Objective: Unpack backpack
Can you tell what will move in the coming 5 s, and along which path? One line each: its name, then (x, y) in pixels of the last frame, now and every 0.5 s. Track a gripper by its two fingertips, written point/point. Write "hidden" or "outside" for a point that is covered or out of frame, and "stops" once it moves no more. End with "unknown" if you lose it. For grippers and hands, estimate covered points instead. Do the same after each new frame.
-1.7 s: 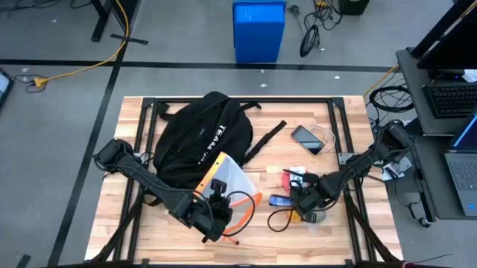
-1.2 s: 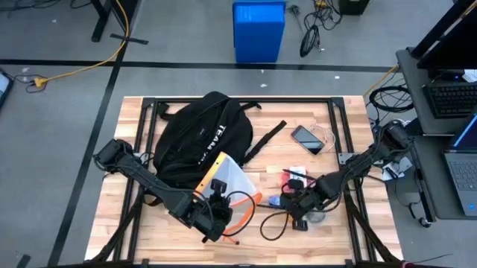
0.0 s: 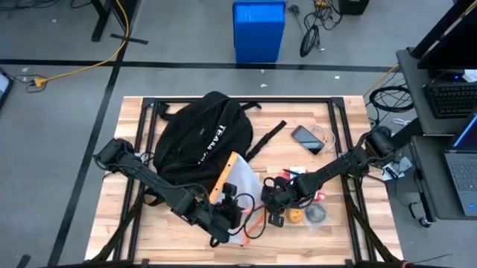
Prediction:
black pen: (247, 210) (246, 211) (244, 212) (240, 210) (238, 209) (248, 215) (254, 222) (251, 215) stops
left gripper: (238, 208)/(241, 211) (239, 208)/(242, 210) (240, 207)/(242, 209) (240, 205)/(242, 207) (239, 203)/(241, 205) (240, 204)/(242, 206) (240, 203)/(243, 206) (244, 198)/(246, 201) stops
right gripper: (256, 210)/(256, 207) (256, 211)/(256, 208) (255, 212)/(255, 209) (251, 210)/(250, 207) (248, 211)/(247, 203) (258, 217)/(259, 204) (273, 218)/(276, 203) (286, 206)/(292, 192) (305, 190)/(311, 175) (310, 186)/(315, 172) (307, 185)/(312, 170)

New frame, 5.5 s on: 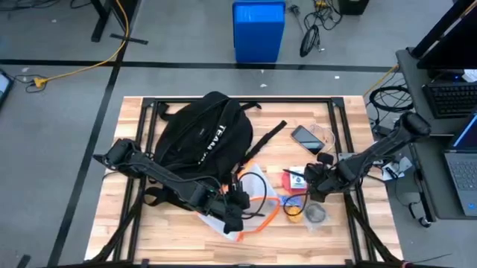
black pen: (300, 175) (299, 175) (296, 173) (285, 194) (272, 205) (256, 197) (252, 198) (253, 203) stops
right gripper: (303, 182)/(307, 170) (301, 177)/(303, 174) (298, 176)/(300, 173) (288, 197)/(289, 194) (277, 207)/(277, 204) (260, 200)/(261, 197) (257, 203)/(259, 195) (267, 205)/(270, 191) (287, 191)/(298, 178) (285, 186)/(300, 174) (285, 184)/(301, 174)

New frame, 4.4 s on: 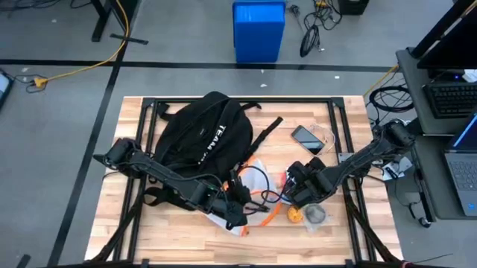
small white and blue box: (295, 177) hidden hidden hidden (293, 179) hidden hidden hidden (280, 194) (265, 206) (257, 216)
right gripper: (285, 186)/(300, 174) (285, 185)/(301, 174) (284, 184)/(301, 173) (285, 184)/(300, 174) (285, 184)/(300, 174) (285, 184)/(299, 175) (285, 185)/(298, 175) (282, 190)/(294, 180) (275, 200)/(287, 189) (261, 214)/(272, 202) (254, 222)/(264, 210)

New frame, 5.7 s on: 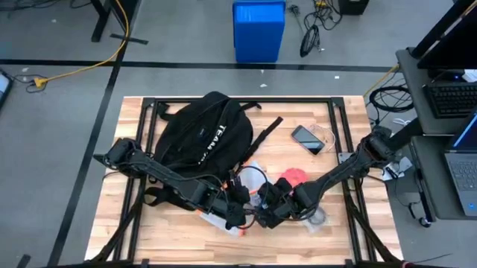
small blue packet: hidden (293, 203) hidden (293, 203) hidden hidden hidden (294, 203) (289, 208) (268, 211) (253, 201)
orange ball: (295, 214) (295, 214) (295, 214) hidden hidden (295, 214) (295, 215) (295, 215) (293, 222) (288, 237) (288, 236)
right gripper: (248, 211)/(258, 198) (243, 208)/(253, 194) (249, 211)/(259, 194) (265, 213)/(272, 196) (271, 209)/(276, 192) (272, 208)/(276, 192) (275, 207)/(279, 194) (279, 206)/(282, 196) (279, 212)/(281, 204) (265, 215)/(267, 207) (251, 205)/(253, 197)

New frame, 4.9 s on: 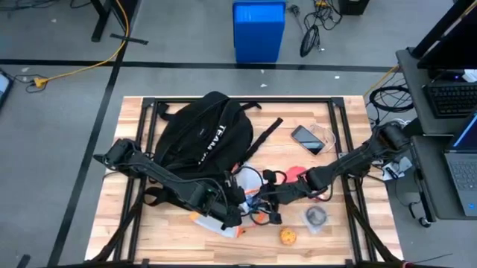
orange ball: (288, 236) (288, 236) (288, 236) (288, 236) (288, 236) (288, 236) (288, 236) (288, 236) (284, 230) (280, 223) (278, 219)
right gripper: (253, 206)/(254, 198) (246, 203)/(248, 194) (246, 205)/(247, 192) (253, 210)/(252, 198) (252, 208)/(252, 199) (251, 209)/(251, 204) (267, 223)/(273, 215) (287, 239)/(299, 228) (286, 239)/(299, 226) (279, 234)/(293, 222) (273, 229)/(287, 216)

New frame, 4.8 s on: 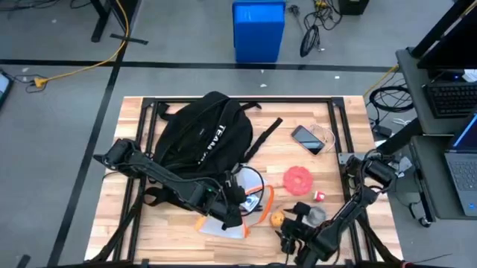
right gripper: (274, 232)/(288, 219) (271, 226)/(285, 213) (272, 224)/(284, 213) (261, 217)/(272, 206) (250, 210)/(260, 199) (246, 207)/(257, 196) (253, 211)/(265, 198) (271, 217)/(284, 204) (300, 225)/(316, 216) (308, 228)/(325, 219) (306, 224)/(323, 215)

